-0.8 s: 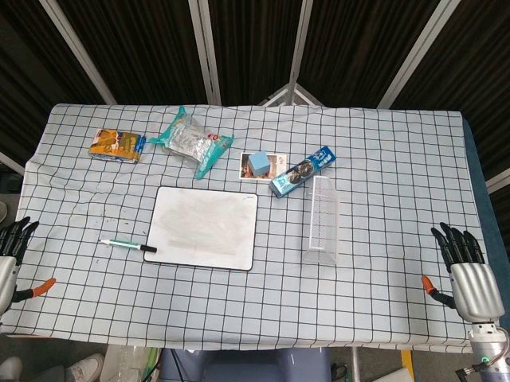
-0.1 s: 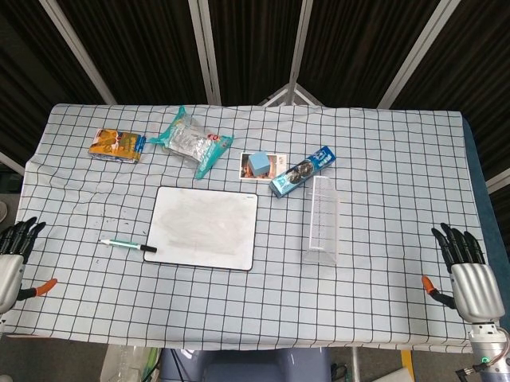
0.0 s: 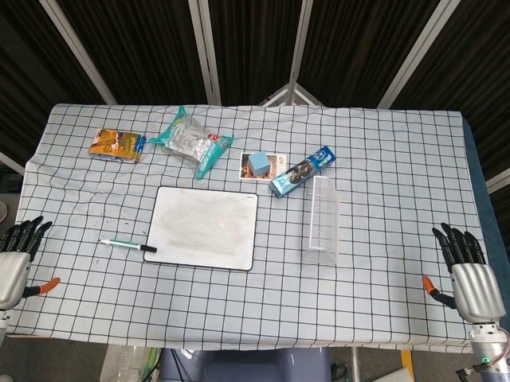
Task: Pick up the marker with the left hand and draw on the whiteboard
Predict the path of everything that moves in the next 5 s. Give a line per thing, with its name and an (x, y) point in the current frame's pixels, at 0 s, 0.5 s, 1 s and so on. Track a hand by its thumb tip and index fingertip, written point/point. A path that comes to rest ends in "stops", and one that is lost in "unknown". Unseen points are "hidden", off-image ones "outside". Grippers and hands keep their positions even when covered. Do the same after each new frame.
green and white marker with black cap: (128, 245) (128, 245) (128, 245) (128, 245) (128, 247) (133, 239) (161, 215) (192, 205) (214, 204) (220, 205) (225, 211)
left robot hand: (60, 279)/(52, 223) (87, 264)/(87, 231) (110, 254)/(114, 237) (123, 253)/(128, 240) (130, 253)/(133, 243) (137, 245)/(139, 236) (165, 220)/(163, 211) (195, 209)/(192, 201) (217, 207)/(214, 200) (222, 208)/(220, 201) (228, 215)/(226, 207)

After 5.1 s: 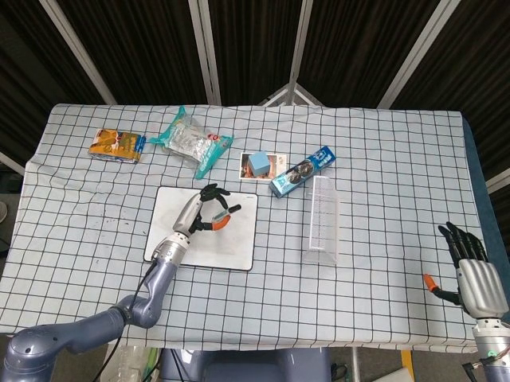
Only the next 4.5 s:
green and white marker with black cap: (226, 213) (226, 222) (223, 212) (224, 208) (225, 209) (224, 209) (198, 200) (184, 183) (162, 200) (137, 228)
left robot hand: (229, 216)/(227, 208) (229, 226)/(228, 218) (226, 215)/(223, 208) (227, 211)/(224, 204) (229, 212)/(226, 204) (227, 212)/(225, 205) (201, 203)/(199, 196) (187, 187)/(183, 179) (167, 204)/(165, 196) (140, 233)/(141, 225)

